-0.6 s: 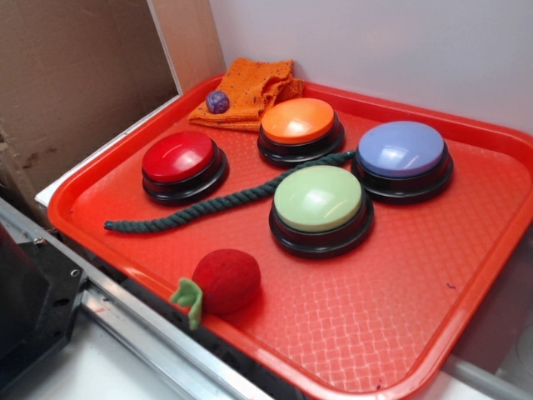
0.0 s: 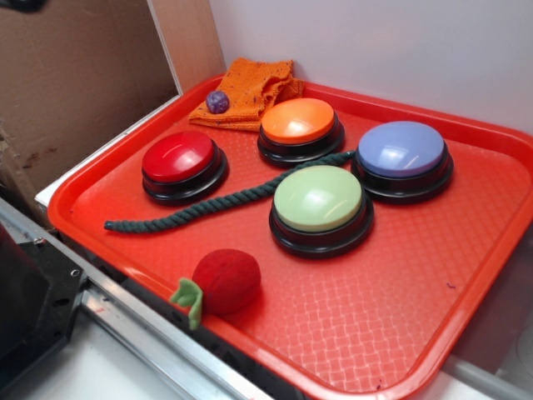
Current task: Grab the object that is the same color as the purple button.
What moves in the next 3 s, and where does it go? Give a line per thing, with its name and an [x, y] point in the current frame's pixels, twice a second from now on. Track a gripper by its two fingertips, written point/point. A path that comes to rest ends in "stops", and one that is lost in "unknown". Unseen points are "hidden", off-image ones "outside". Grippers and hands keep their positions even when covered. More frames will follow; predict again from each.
small purple ball: [217, 102] [217, 102] [217, 102] [217, 102] [216, 99] [215, 95] [213, 91]
robot's right gripper: outside [107, 50]/[160, 56] [174, 91]/[226, 87] [191, 92]/[240, 83] [197, 95]/[245, 88] [202, 103]/[237, 99] [201, 100]/[231, 99]

